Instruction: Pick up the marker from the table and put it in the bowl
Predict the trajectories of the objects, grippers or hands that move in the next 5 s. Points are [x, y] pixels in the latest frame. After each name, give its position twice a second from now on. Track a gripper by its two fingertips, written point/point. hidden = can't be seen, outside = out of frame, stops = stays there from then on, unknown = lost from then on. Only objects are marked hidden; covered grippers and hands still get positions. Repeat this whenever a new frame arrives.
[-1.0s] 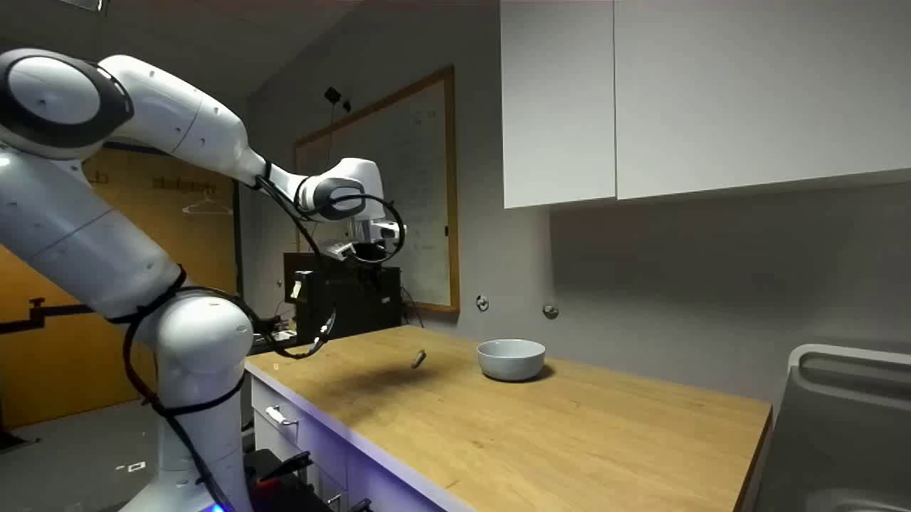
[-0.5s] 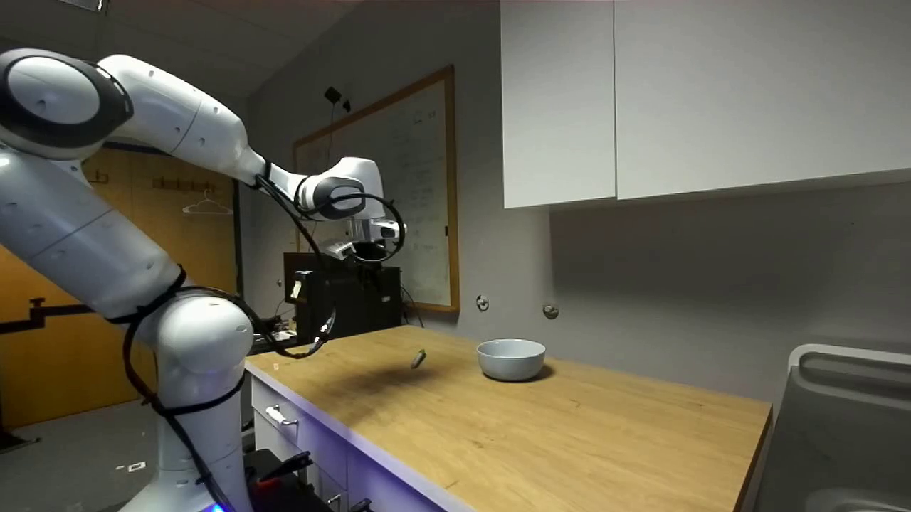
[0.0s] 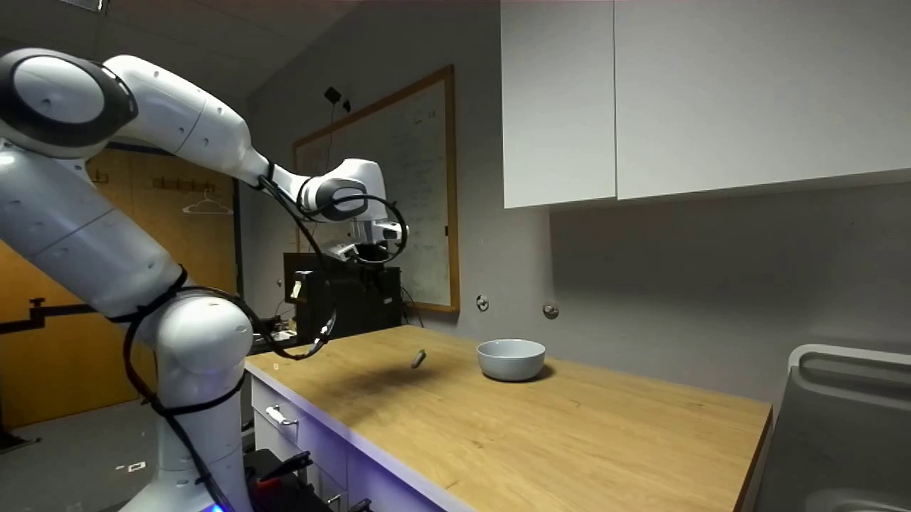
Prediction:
green marker: [419, 360] [419, 360] [419, 360] [419, 360] [419, 360] [419, 360] [420, 360] [422, 357] [441, 325] [467, 310] [497, 310]
gripper: [388, 311]/[372, 302] [412, 315]/[392, 308] [431, 321]/[405, 316] [428, 335]/[402, 329] [429, 348]/[403, 342] [432, 361]/[406, 353] [428, 361]/[416, 358] [426, 357]/[421, 356] [442, 328]/[437, 328] [478, 295]/[473, 295] [510, 304]/[506, 303]

